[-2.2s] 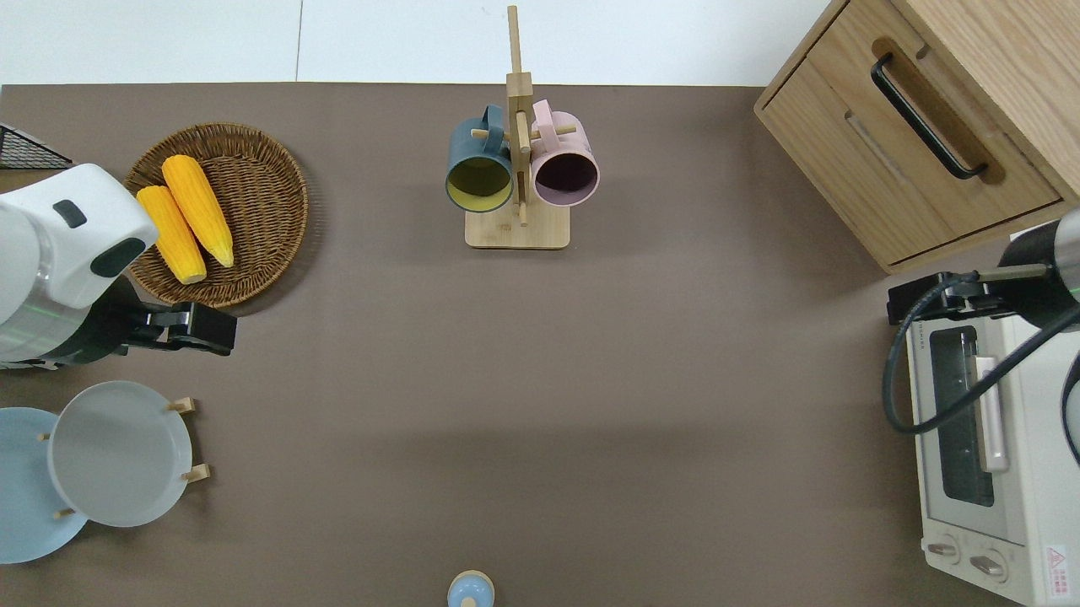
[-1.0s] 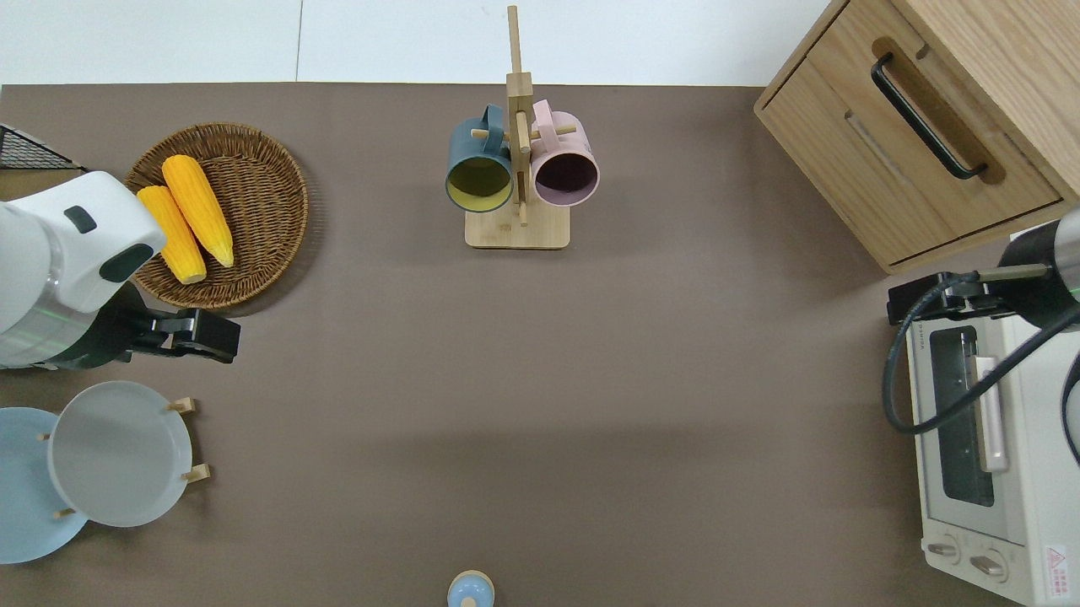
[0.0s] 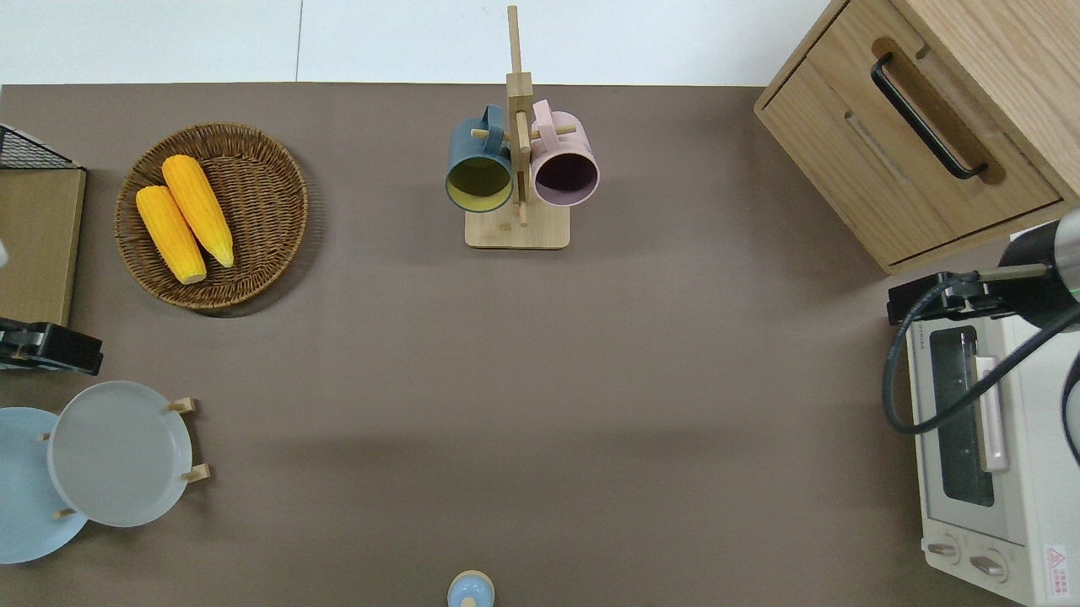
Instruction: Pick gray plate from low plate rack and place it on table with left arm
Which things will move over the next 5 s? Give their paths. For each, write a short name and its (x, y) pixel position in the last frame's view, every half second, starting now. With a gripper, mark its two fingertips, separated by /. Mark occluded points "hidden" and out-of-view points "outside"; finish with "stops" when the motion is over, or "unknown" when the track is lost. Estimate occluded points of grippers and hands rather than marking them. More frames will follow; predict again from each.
gray plate: (120, 454) (120, 454) (120, 454) (120, 454) (120, 454) (120, 454) (120, 454) (119, 453) (116, 455) (109, 465) (95, 475)
robot's left gripper: (94, 366)/outside (72, 382)/outside (77, 397)/outside (87, 411)/outside (93, 434)/(5, 421) (95, 443)/(14, 430) (98, 451)/(20, 439) (89, 452)/(39, 444) (82, 447)/(63, 444) (78, 450)/(64, 448) (58, 464)/(45, 463)

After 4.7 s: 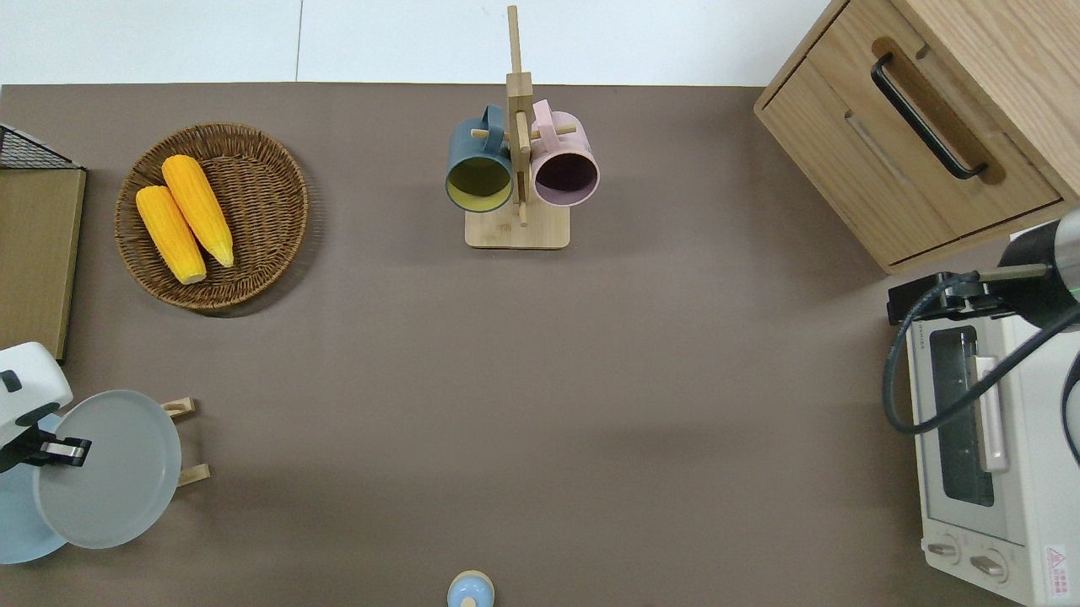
gray plate: (106, 469) (86, 479) (84, 481) (122, 485) (175, 489) (236, 483) (268, 470) (294, 461) (312, 459) stops
robot's left gripper: (70, 459)/(55, 457) (47, 466)/(34, 465) (44, 467)/(30, 465) (73, 475)/(60, 474) (127, 479)/(116, 479) (188, 475)/(179, 475) (238, 457)/(230, 458) (255, 447)/(248, 447) (277, 449)/(271, 449) (280, 450)/(274, 449) (290, 447)/(256, 444)

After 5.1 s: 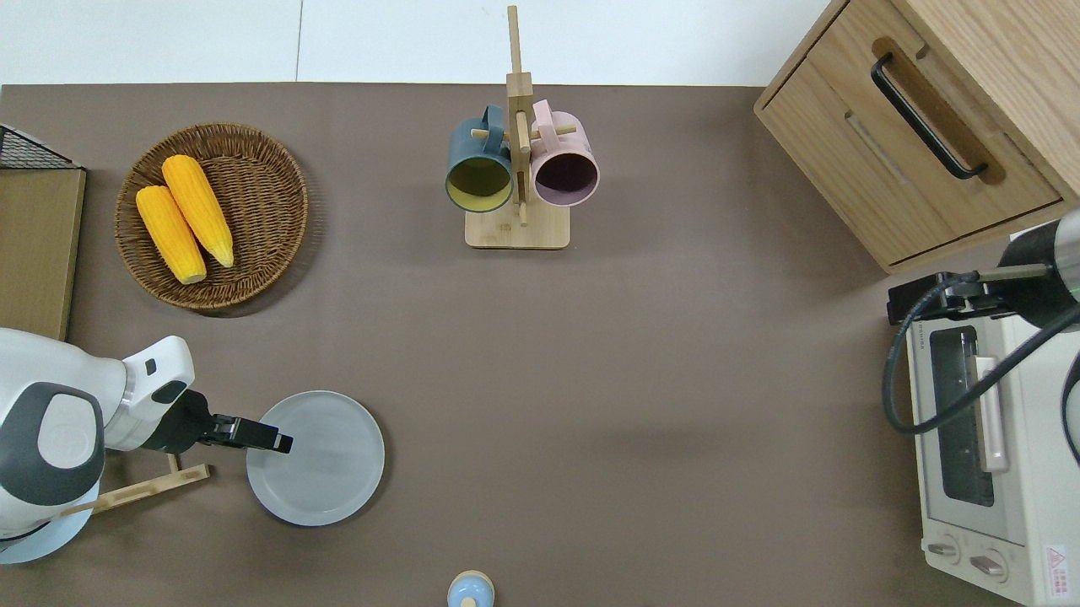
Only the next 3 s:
robot's left gripper: (290, 446)/(252, 443) (279, 428)/(235, 423) (243, 401)/(186, 397) (216, 356)/(143, 360) (170, 333)/(81, 342) (190, 333)/(100, 340) (203, 333)/(115, 339)

